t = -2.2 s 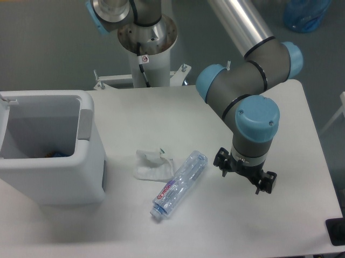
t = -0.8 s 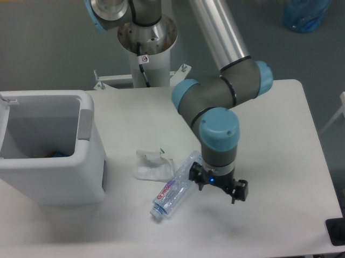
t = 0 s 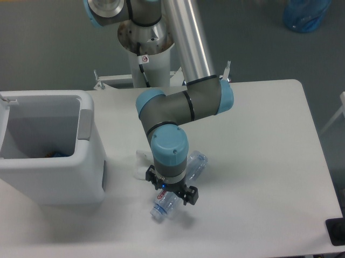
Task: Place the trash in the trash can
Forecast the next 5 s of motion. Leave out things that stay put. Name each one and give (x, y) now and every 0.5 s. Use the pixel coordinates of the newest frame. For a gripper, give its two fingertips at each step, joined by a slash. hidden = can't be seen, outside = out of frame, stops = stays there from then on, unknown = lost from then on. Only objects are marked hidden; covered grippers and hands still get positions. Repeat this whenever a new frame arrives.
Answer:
clear plastic bottle: (180, 184) (180, 184) (180, 188) (181, 192) (178, 195) (157, 190) (125, 176) (67, 140) (33, 124) hidden hidden
gripper: (185, 202)/(159, 187) (185, 207)/(159, 194) (176, 213)/(163, 206) (176, 215)/(164, 209) (181, 220)/(166, 214) (159, 211)/(142, 204) (124, 195)/(103, 185) (69, 152)/(45, 137) (8, 131)/outside (24, 144)/outside (75, 150)/(38, 120)

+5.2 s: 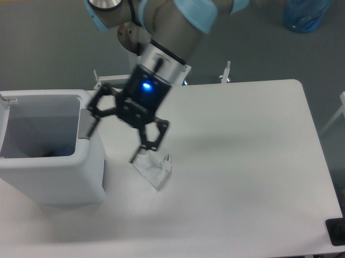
crumpled white wrapper: (153, 166) (153, 166) (153, 166) (153, 166) (151, 165) (149, 163) (145, 163) (138, 170) (113, 163) (91, 152) (71, 142)
gripper: (136, 162)/(98, 139) (169, 168)/(136, 151) (173, 163)/(148, 145) (165, 163)/(143, 145) (161, 162)/(149, 152) (154, 157)/(154, 156) (154, 156)/(154, 156) (150, 165)/(150, 165) (136, 161)/(136, 161) (76, 135)/(76, 135) (72, 128)/(42, 105)

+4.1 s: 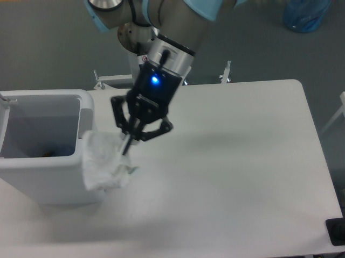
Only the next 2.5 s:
crumpled white wrapper: (106, 160) (87, 150) (67, 140) (53, 148) (51, 153) (51, 153)
gripper: (126, 155)/(126, 155) (67, 131)/(67, 131) (75, 130)/(42, 104) (95, 133)/(61, 109) (143, 138)/(105, 119) (220, 152)/(182, 145)

